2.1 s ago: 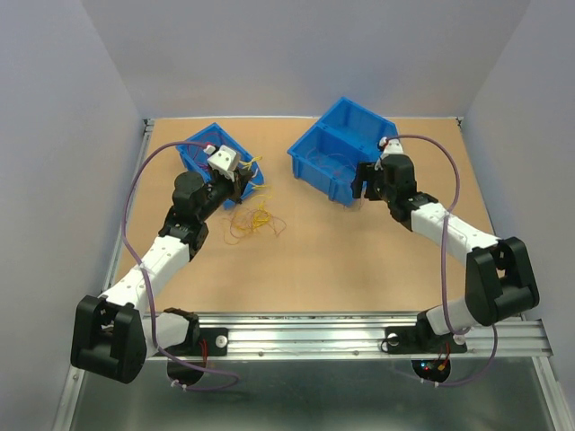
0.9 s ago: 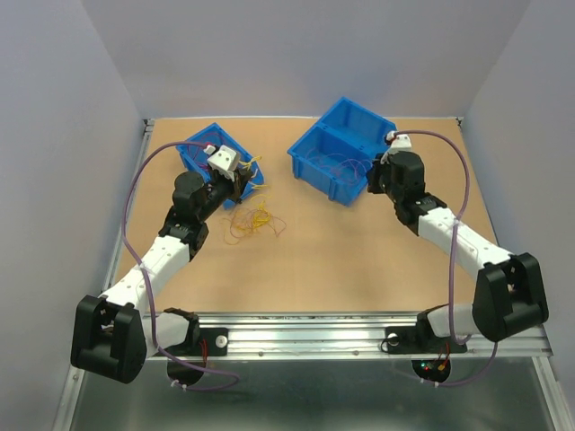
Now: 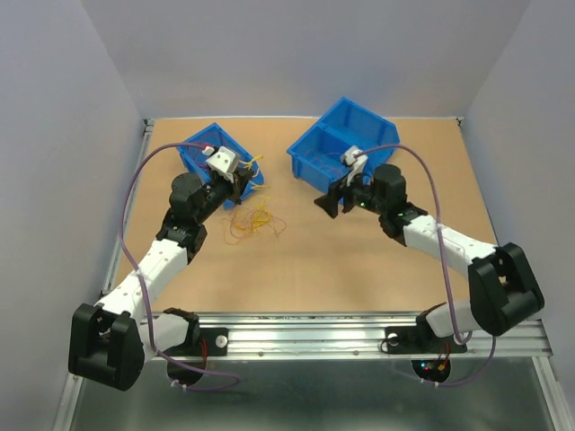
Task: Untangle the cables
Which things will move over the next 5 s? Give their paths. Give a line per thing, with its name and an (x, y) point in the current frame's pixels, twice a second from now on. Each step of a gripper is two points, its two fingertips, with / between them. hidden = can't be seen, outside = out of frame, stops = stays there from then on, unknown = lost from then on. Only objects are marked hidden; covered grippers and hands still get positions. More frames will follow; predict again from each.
thick yellow cable: (256, 187) (256, 187) (256, 187) (257, 187) (259, 189) (238, 186) (231, 177) (240, 179) stops
thin yellow wire: (246, 224) (246, 224) (246, 224) (252, 225) (261, 227) (246, 227) (236, 233) stops
thin red wire: (255, 222) (255, 222) (255, 220) (261, 220) (270, 220) (367, 199) (422, 219) (372, 191) (341, 95) (348, 80) (349, 89)
robot's left gripper: (252, 170)/(252, 170) (252, 169)/(252, 169) (251, 169)/(251, 169) (251, 169)/(251, 169) (245, 166)/(245, 166) (212, 155)/(212, 155) (217, 158)/(217, 158) (231, 161)/(231, 161) stops
robot's right gripper: (314, 200)/(328, 186) (287, 223)/(296, 207) (277, 227)/(283, 216) (296, 219)/(296, 219) (377, 181)/(377, 181) (467, 194)/(467, 194) (427, 181)/(427, 181) (374, 151)/(374, 151) (359, 73)/(359, 73) outside (386, 16)/(386, 16)

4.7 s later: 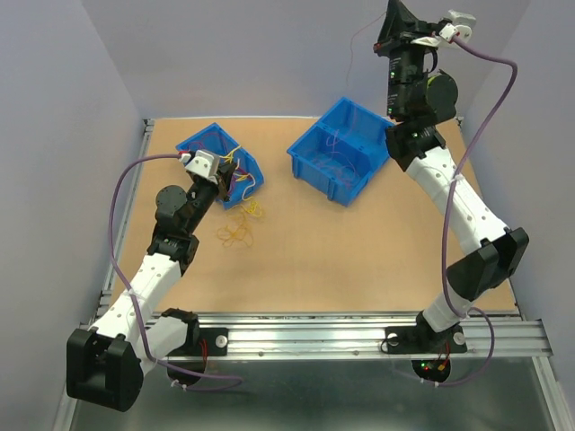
thick yellow cable: (243, 181) (243, 181) (243, 181) (243, 181) (243, 181) (243, 181) (243, 181) (244, 179) (245, 168) (243, 128) (217, 132)
thin yellow wire: (236, 233) (236, 233) (236, 233) (236, 233) (236, 233) (236, 233) (236, 233) (236, 233) (236, 233) (239, 235) (245, 272)
thin red wire: (351, 74) (347, 99) (343, 110) (339, 99) (340, 126) (339, 155) (334, 166) stops
robot's left gripper: (234, 162)/(234, 162) (234, 162)/(234, 162) (234, 162)/(234, 162) (234, 162)/(234, 162) (234, 162)/(234, 162) (234, 162)/(234, 162) (236, 163)/(236, 163) (235, 162)/(235, 162) (239, 148)/(239, 148) (243, 98)/(243, 98) (167, 65)/(167, 65)
robot's right gripper: outside (365, 62)/(365, 62) (354, 71)/(354, 71) (358, 64)/(358, 64) (357, 92)/(357, 92) (343, 137)/(348, 136) (321, 143)/(342, 133) (268, 209)/(275, 190) (251, 209)/(259, 192) (252, 198)/(257, 187) (262, 204)/(264, 200)

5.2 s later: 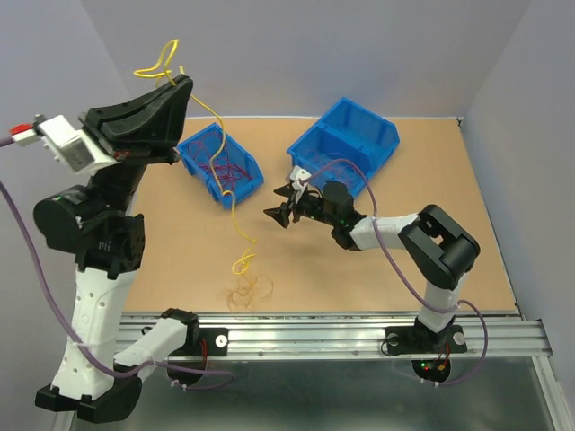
thick yellow cable: (208, 141) (229, 140) (239, 139) (266, 162) (292, 207) (300, 218) (304, 224) (294, 228) (294, 243) (294, 240) (302, 220)
thin yellow wire: (248, 291) (243, 292) (243, 292) (249, 290) (263, 284) (281, 277) (287, 275) (287, 275) (293, 281) stops
robot's left gripper: (193, 72)/(193, 72) (221, 87)/(221, 87) (228, 87)/(228, 87) (260, 101)/(260, 101) (306, 204)/(306, 204) (307, 235)/(307, 235) (302, 245)/(302, 245) (293, 219)/(293, 219) (297, 224)/(297, 224) (296, 225)/(296, 225) (295, 212)/(296, 228)
robot's right gripper: (263, 211)/(272, 193) (259, 224)/(260, 198) (254, 205)/(254, 204) (270, 213)/(270, 213) (294, 185)/(294, 185) (315, 167)/(315, 167) (297, 189)/(297, 189) (295, 214)/(296, 212) (292, 235)/(295, 212) (288, 243)/(291, 214) (290, 216)/(290, 216)

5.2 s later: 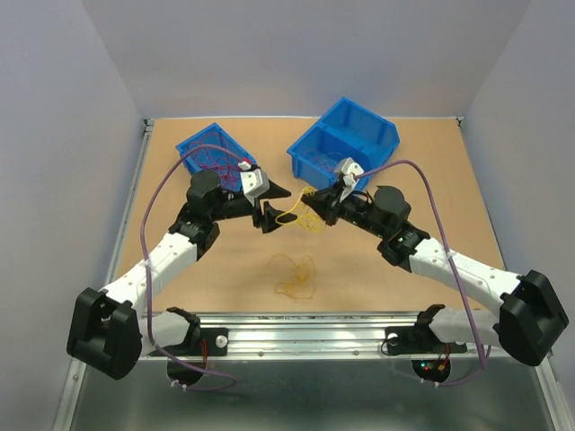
thick yellow cable: (305, 212) (351, 132) (372, 97) (355, 128) stops
thin yellow wire: (295, 277) (295, 277) (295, 277) (295, 277) (295, 277) (295, 279) (302, 264) (314, 232) (329, 176) (359, 122) (364, 124)
robot's left gripper: (291, 193)/(297, 216) (271, 174)/(287, 194) (267, 172)/(285, 192) (266, 172)/(284, 191) (269, 173)/(287, 194) (258, 167)/(279, 185) (253, 164)/(275, 181) stops
robot's right gripper: (302, 194)/(302, 194) (370, 94)/(370, 94) (372, 89)/(372, 89) (364, 104)/(379, 111) (333, 155)/(355, 152) (299, 252)/(314, 235) (303, 272)/(306, 268) (330, 217)/(330, 217) (348, 170)/(348, 170) (394, 101)/(394, 101) (377, 102)/(389, 105)

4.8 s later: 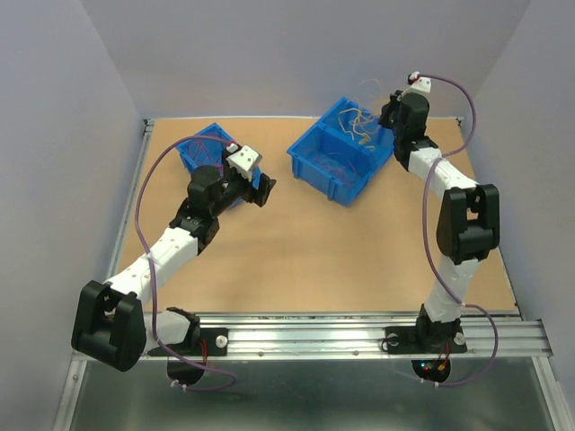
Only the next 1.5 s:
thin yellow wire: (365, 117) (362, 135) stops
robot's left gripper: (252, 163)/(275, 180) (252, 163)/(275, 180) (224, 155)/(253, 168) (194, 188)/(227, 197)
robot's right gripper: (385, 106)/(385, 106) (374, 98)/(398, 106) (382, 166)/(408, 168) (392, 190)/(418, 191)

